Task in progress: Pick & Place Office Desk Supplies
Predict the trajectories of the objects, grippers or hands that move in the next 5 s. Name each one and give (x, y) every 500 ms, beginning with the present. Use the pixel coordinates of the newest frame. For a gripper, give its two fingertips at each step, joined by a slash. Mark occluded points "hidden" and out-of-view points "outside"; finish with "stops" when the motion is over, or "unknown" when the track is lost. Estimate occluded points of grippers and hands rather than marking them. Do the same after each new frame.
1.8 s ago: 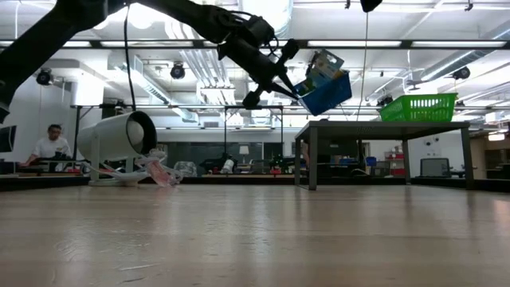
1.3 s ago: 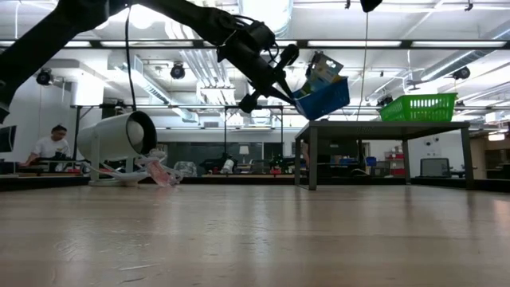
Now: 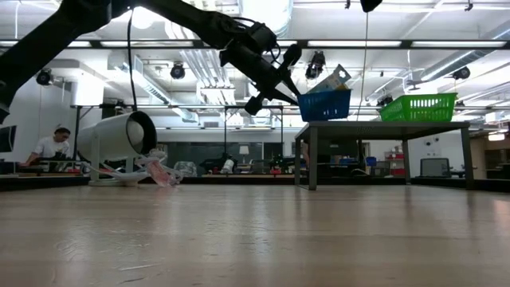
robot's left gripper: (300, 103)/(303, 99) (299, 104)/(304, 99) (299, 105)/(306, 95) (285, 73)/(291, 63) (268, 1)/outside outside (234, 30)/(237, 23) (185, 20)/(186, 13) (168, 25)/(168, 18) (168, 40)/(169, 33) (165, 63)/(165, 55)

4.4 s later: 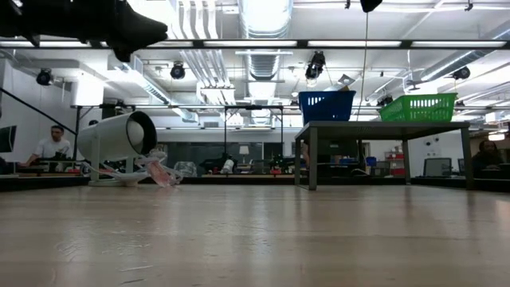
robot's left gripper: (169, 36)/(169, 29) (165, 62)/(165, 56) (151, 49)/(145, 40) (127, 57)/(116, 49) (120, 55)/(105, 47) stops
robot's right gripper: outside outside outside outside outside (329, 47)/(329, 50) (325, 86)/(326, 88) (330, 79)/(331, 81) (354, 48)/(359, 53) (355, 54)/(359, 58) (320, 80)/(321, 83)

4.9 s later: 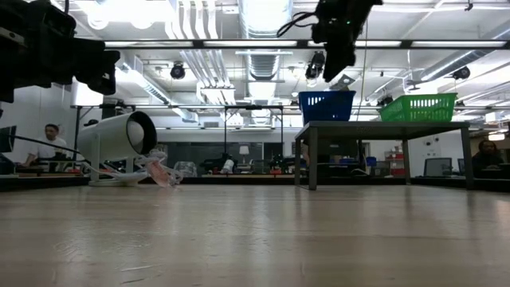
robot's right gripper: (325, 78)/(327, 81) (314, 95)/(315, 97) (317, 108)/(318, 111) (314, 110)/(315, 111) (315, 110)/(315, 111) (315, 111)/(315, 111) (310, 110)/(310, 110) (310, 110)/(310, 110) (305, 99)/(304, 99) (314, 48)/(316, 50) (365, 17)/(369, 22)

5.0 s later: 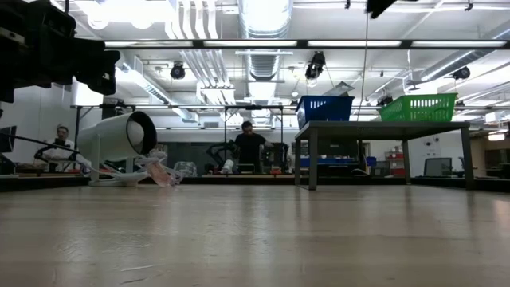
red plastic basket: hidden hidden hidden hidden hidden hidden hidden hidden hidden (508, 64) (474, 54)
robot's right gripper: (365, 17)/(369, 22) (445, 24)/(446, 30) outside outside outside outside outside outside outside outside (444, 22)/(444, 22)

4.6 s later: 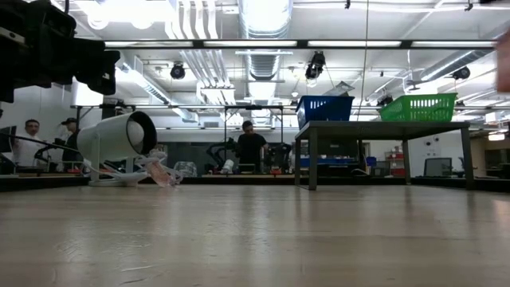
green plastic basket: (418, 108) (418, 108) (418, 108) (418, 108) (418, 108) (418, 108) (418, 108) (419, 109) (422, 109) (426, 109) (428, 109)
red plastic basket: (508, 64) (465, 52) (422, 40) (385, 48) (380, 69) (389, 77) (394, 82) (392, 81) (389, 85) (386, 88) (384, 97)
robot's right gripper: outside (434, 16)/(434, 16) (393, 31)/(393, 31) (362, 50)/(362, 50) (363, 64)/(363, 64) (372, 75)/(372, 75) (380, 81)/(380, 81) (372, 73)/(372, 73) (364, 84)/(364, 84) (367, 83)/(367, 83) (361, 89)/(361, 89)

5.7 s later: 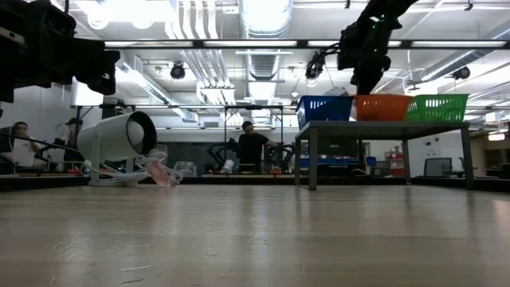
robot's right gripper: (357, 105)/(357, 105) (348, 112)/(348, 112) (349, 112)/(348, 113) (349, 112)/(347, 113) (349, 94)/(347, 95) (337, 45)/(337, 47) (314, 12)/(314, 15) (301, 23)/(301, 27) (348, 35)/(347, 39) (390, 64)/(388, 68) (400, 73)/(398, 76)

